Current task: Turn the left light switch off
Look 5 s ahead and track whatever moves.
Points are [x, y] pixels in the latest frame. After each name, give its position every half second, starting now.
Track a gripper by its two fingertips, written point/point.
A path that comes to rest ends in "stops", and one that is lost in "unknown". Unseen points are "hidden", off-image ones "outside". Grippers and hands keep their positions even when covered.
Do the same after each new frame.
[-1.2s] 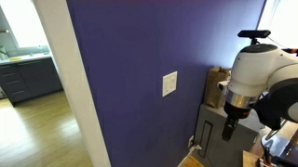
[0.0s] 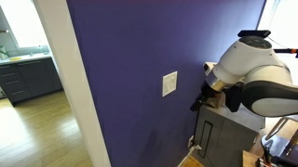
gripper: [200, 99]/[192, 110] [189, 91]/[180, 100] [188, 91]/[179, 99] [183, 89]/[175, 95] [175, 91]/[173, 92] [171, 90]/[171, 90] [170, 91]/[170, 91] [168, 91]/[168, 91] [168, 92]/[168, 92] [175, 98]/[171, 100] [196, 96]/[187, 101]

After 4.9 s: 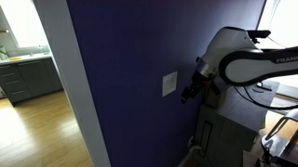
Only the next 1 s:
gripper: [190, 98]/[182, 102] [208, 90]/[198, 96] [217, 82]/[206, 87]

